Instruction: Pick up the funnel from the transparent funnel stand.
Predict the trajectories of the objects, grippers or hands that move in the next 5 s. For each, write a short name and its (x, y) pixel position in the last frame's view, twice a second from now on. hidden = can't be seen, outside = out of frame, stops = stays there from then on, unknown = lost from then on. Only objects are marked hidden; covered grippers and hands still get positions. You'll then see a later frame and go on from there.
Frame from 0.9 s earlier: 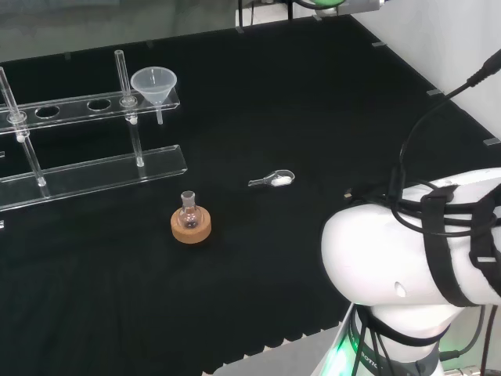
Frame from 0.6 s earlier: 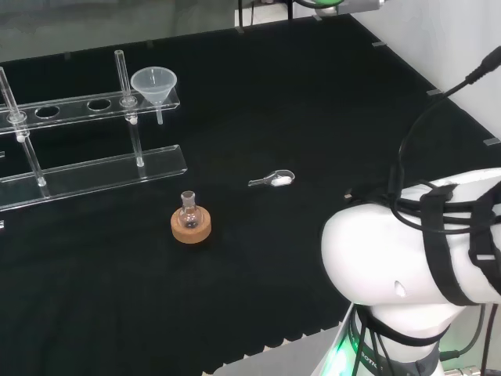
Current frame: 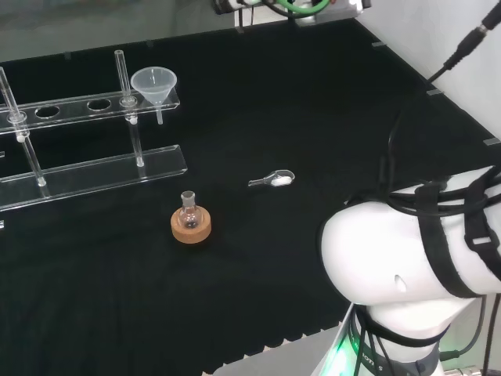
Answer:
robot's hand: outside outside (146, 14) (114, 17) (121, 28) (127, 33) (130, 39) (134, 57) (143, 70) (146, 77) (156, 80)

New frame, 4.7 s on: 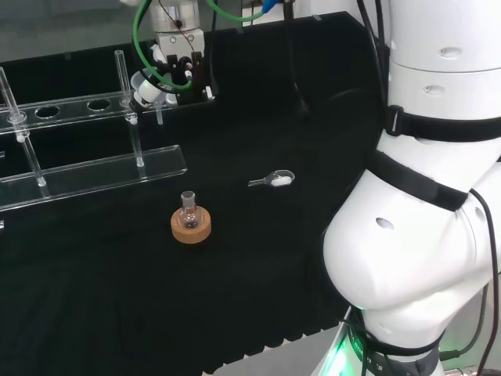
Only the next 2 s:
robot's hand: (149, 78) (156, 81) (155, 82) (158, 86) (162, 96)

